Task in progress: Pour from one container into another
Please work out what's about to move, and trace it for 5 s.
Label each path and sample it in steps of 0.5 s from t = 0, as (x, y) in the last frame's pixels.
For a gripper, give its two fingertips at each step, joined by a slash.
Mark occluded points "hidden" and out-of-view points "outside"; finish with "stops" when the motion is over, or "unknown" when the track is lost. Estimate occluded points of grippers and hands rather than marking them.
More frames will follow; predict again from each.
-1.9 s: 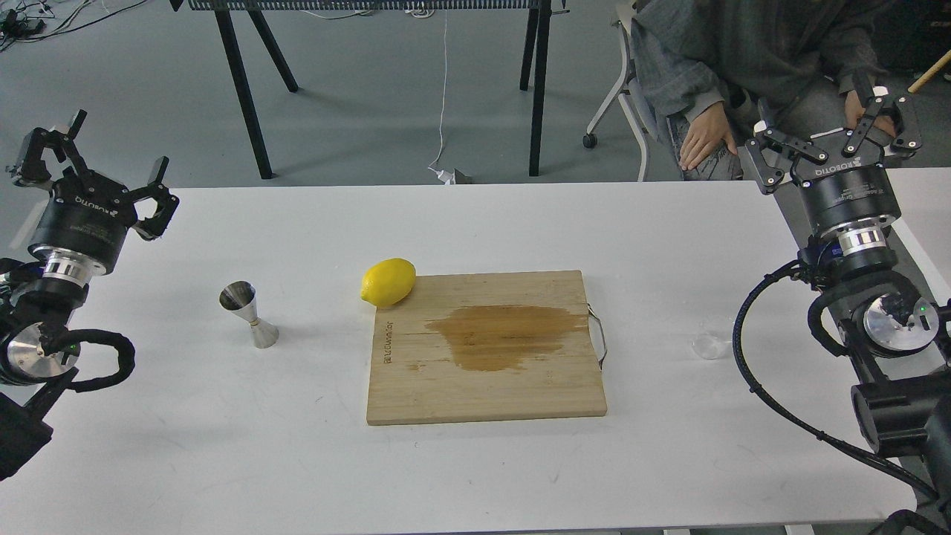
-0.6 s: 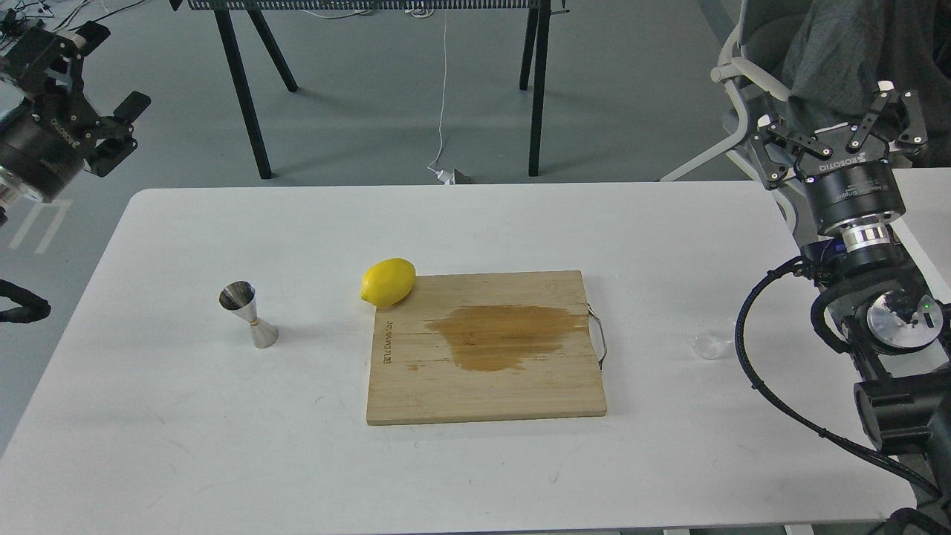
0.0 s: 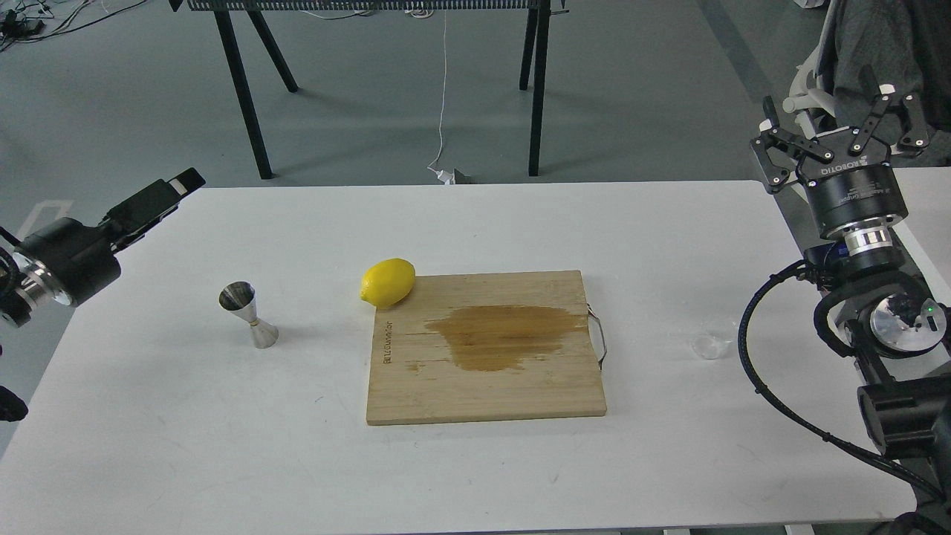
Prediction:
robot's left gripper: (193, 177)/(166, 198) (180, 217)/(135, 217) (232, 276)/(184, 266) (229, 303)/(180, 295) (249, 333)/(202, 326) (258, 325)/(211, 320) (269, 322)/(222, 317) (284, 319)/(238, 313) (298, 313)/(253, 307) (301, 304)/(260, 299) (296, 309)/(272, 305)

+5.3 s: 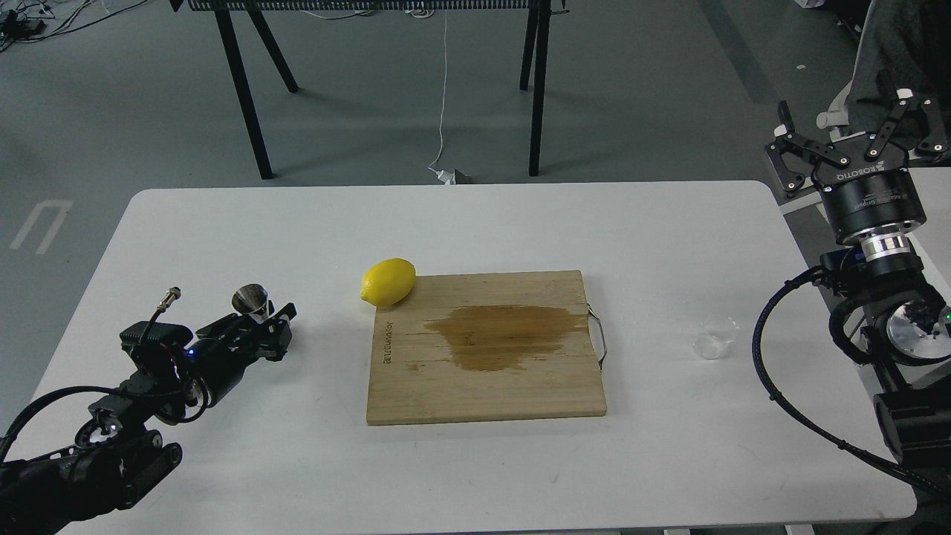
steel jigger: (263, 317) (262, 311) (330, 230) (424, 123) (532, 257) (507, 292) (491, 302) (480, 307) (480, 316) stops
robot's left gripper: (293, 309)/(276, 306) (286, 308)/(281, 307) (268, 198)/(263, 196) (464, 126)/(460, 124) (559, 262)/(556, 258) (528, 299)/(524, 295) (505, 307)/(499, 301) (508, 311)/(495, 297) (513, 320)/(487, 293) stops
robot's right gripper: (884, 71)/(791, 99) (883, 72)/(790, 100) (882, 73)/(790, 101) (887, 68)/(793, 96) (914, 11)/(812, 43) outside/(808, 28) outside/(807, 29) outside/(807, 33) stops

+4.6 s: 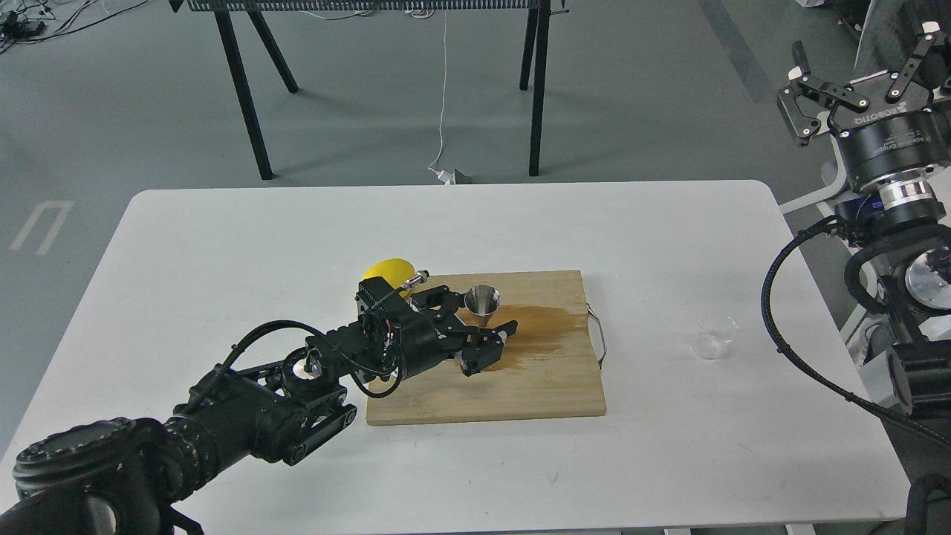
robot's left gripper: (515, 328)/(485, 297) (514, 326)/(484, 296) (513, 331)/(482, 301) (497, 331)/(467, 302) (483, 336)/(452, 306) (465, 329)/(435, 301) (400, 293)/(371, 289) (326, 153)/(325, 190) (251, 106)/(276, 155) (257, 114)/(283, 163) (256, 117)/(281, 166)
robot's right gripper: (908, 3)/(807, 38) (908, 3)/(807, 38) (910, 5)/(808, 39) (909, 8)/(808, 42) (909, 10)/(808, 43) (907, 15)/(807, 48) (875, 32)/(782, 67) (885, 69)/(802, 80) (842, 206)/(772, 213) (787, 319)/(725, 329) (762, 357)/(705, 364)

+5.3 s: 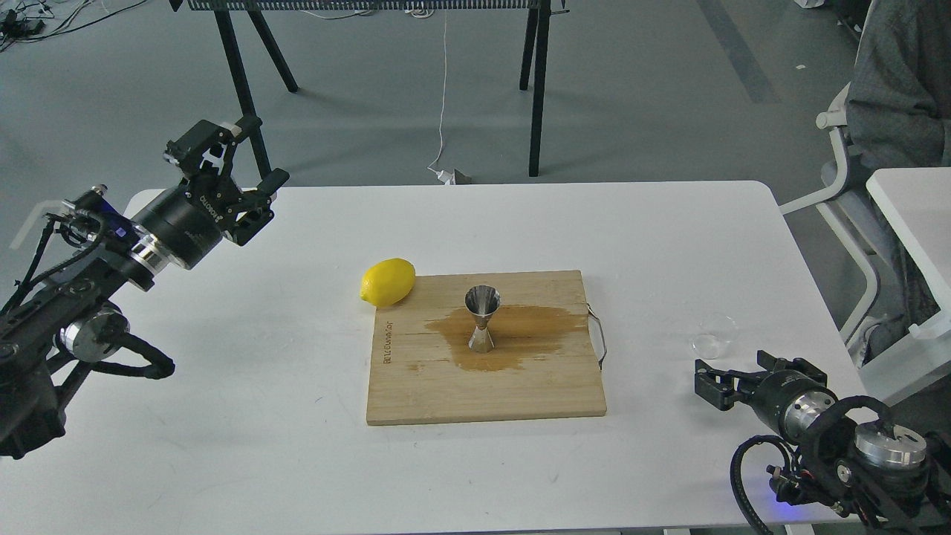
small clear glass cup: (715, 339) (715, 339) (715, 339) (715, 339) (715, 339) (714, 337) (709, 331) (694, 301) (646, 259) (565, 237) (538, 241)
robot's left gripper: (255, 121)/(281, 170) (252, 126)/(277, 175) (251, 131)/(276, 180) (250, 134)/(275, 183) (243, 138)/(268, 187) (242, 137)/(267, 186) (244, 139)/(270, 188) (247, 141)/(272, 189) stops
robot's right gripper: (760, 353)/(703, 360) (748, 350)/(693, 357) (748, 334)/(692, 340) (745, 327)/(696, 333) (735, 325)/(697, 330) (726, 327)/(695, 331) (719, 325)/(693, 330) (704, 286)/(677, 294) (644, 239)/(617, 255) (567, 211)/(546, 237) (526, 190)/(517, 222)

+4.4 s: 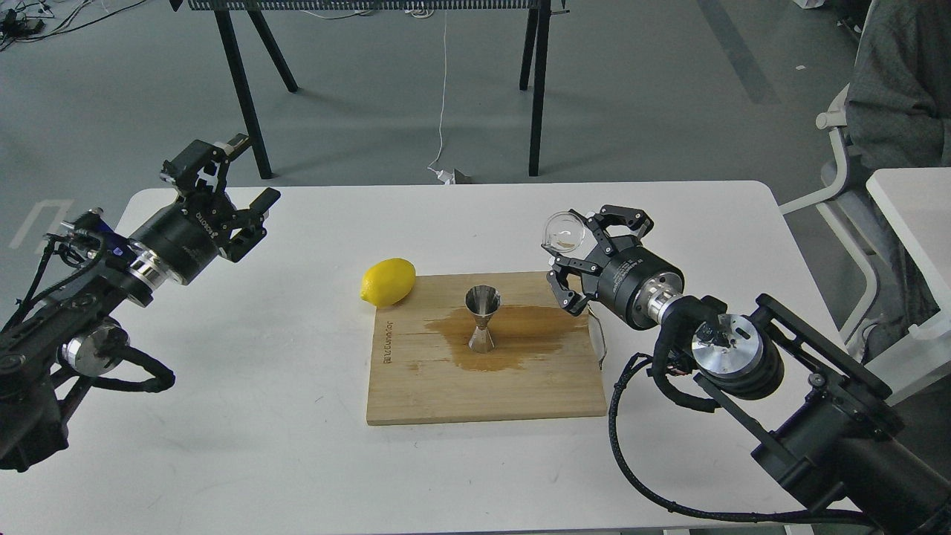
small clear glass cup: (568, 236) (541, 240) (515, 244) (499, 251) (499, 258) (494, 262) (483, 269) (483, 270) (472, 269) stops
robot's right gripper: (574, 214)/(552, 239) (529, 187)/(519, 219) (506, 211)/(505, 241) (492, 218)/(498, 247) (489, 227)/(499, 253) (480, 237)/(494, 259) (470, 241)/(484, 262) (468, 241)/(485, 261) (455, 257)/(474, 274) (451, 255)/(471, 270) (457, 260)/(478, 273)

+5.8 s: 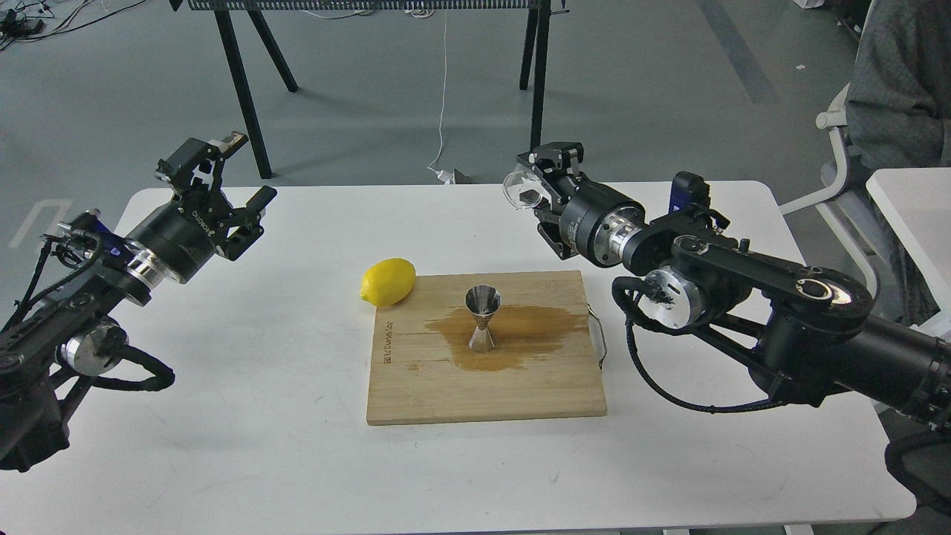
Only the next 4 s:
small clear glass cup: (526, 189) (643, 205) (738, 265) (732, 294) (726, 315) (721, 333) stops
robot's left gripper: (241, 138)/(268, 187) (225, 129)/(259, 179) (226, 143)/(258, 192) (227, 145)/(259, 194) (226, 145)/(258, 194) (226, 146)/(258, 194) (223, 148)/(255, 197) (224, 150)/(255, 199) (215, 151)/(248, 200)
robot's right gripper: (527, 153)/(527, 186) (703, 145)/(672, 166) (753, 258)/(721, 264) (754, 313)/(724, 316) (747, 318)/(711, 322) (749, 326)/(691, 334) (764, 330)/(704, 341) (800, 260)/(732, 283) (770, 131)/(704, 174)

